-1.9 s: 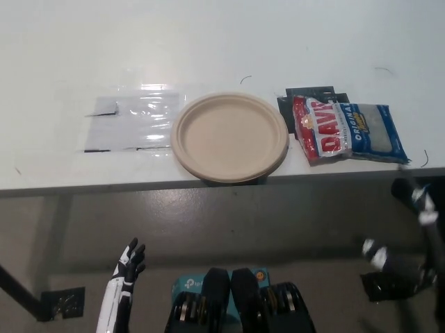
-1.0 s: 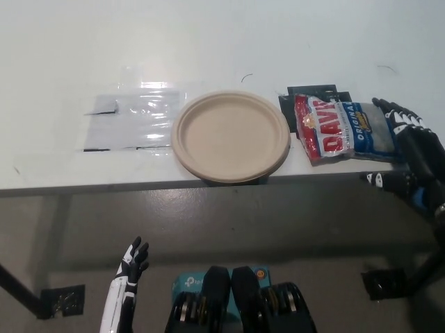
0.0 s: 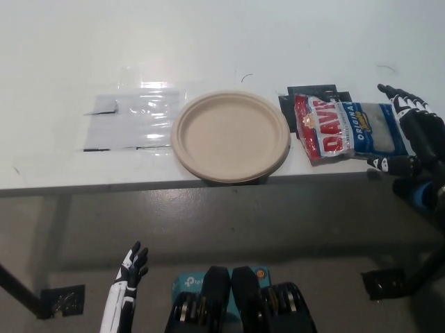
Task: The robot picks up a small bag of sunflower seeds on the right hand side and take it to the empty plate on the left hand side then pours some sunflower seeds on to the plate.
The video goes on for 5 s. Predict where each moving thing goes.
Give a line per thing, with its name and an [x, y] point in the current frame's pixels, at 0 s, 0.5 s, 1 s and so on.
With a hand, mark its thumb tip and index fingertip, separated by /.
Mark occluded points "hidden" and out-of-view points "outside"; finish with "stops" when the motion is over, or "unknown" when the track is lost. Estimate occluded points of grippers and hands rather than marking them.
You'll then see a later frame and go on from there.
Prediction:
red, white and blue sunflower seed bag: [349, 130] [349, 130] [349, 130] [349, 130] [349, 130] [349, 130] [349, 130] [348, 128] [343, 121] [341, 108] [339, 108]
left robot hand: [133, 268]/[138, 242] [133, 270]/[138, 245] [133, 271]/[138, 246] [133, 271]/[138, 246] [133, 271]/[138, 246] [133, 271]/[138, 246] [133, 271]/[138, 246] [132, 279]/[137, 253] [132, 281]/[137, 256] [130, 280]/[135, 254] [126, 274]/[130, 247]
right robot hand: [368, 162]/[378, 86] [366, 167]/[374, 93] [365, 167]/[372, 93] [364, 156]/[373, 83] [357, 163]/[362, 89] [353, 162]/[356, 89] [351, 163]/[353, 92] [345, 156]/[359, 105] [339, 148]/[357, 103] [340, 112]/[345, 86] [332, 110]/[341, 85]

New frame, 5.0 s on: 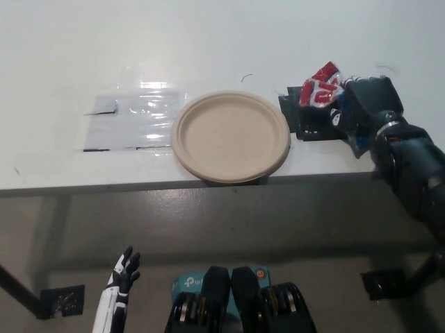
red, white and blue sunflower seed bag: [339, 108] [341, 109] [332, 110] [313, 116] [302, 121] [299, 125] [296, 130] [296, 133] [299, 133] [303, 128] [312, 123]
right robot hand: [332, 110]/[341, 85] [330, 104]/[341, 79] [321, 103]/[332, 78] [300, 113]/[313, 88] [289, 121]/[301, 96] [289, 130]/[291, 102] [290, 141]/[278, 114] [288, 146]/[272, 121] [290, 145]/[275, 125] [298, 140]/[285, 118] [309, 134]/[300, 107]

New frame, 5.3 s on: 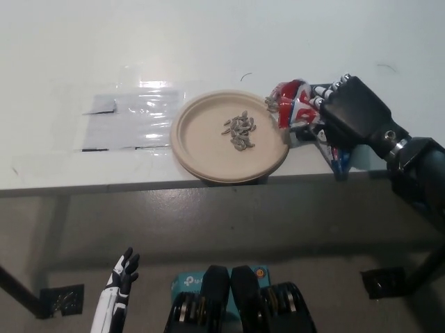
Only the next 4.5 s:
red, white and blue sunflower seed bag: [319, 121] [330, 122] [334, 120] [333, 116] stops
left robot hand: [127, 275]/[131, 248] [126, 278]/[130, 252] [126, 283]/[130, 256] [128, 284]/[132, 258] [130, 285]/[134, 258] [131, 285]/[135, 259] [132, 280]/[136, 254] [134, 262]/[139, 236] [139, 238]/[146, 212] [135, 225]/[142, 198]
right robot hand: [316, 130]/[310, 102] [328, 131]/[320, 105] [331, 129]/[321, 103] [326, 124]/[311, 87] [312, 131]/[302, 77] [289, 143]/[287, 74] [274, 176]/[283, 90] [293, 282]/[326, 188] [313, 279]/[358, 210] [309, 269]/[355, 204]

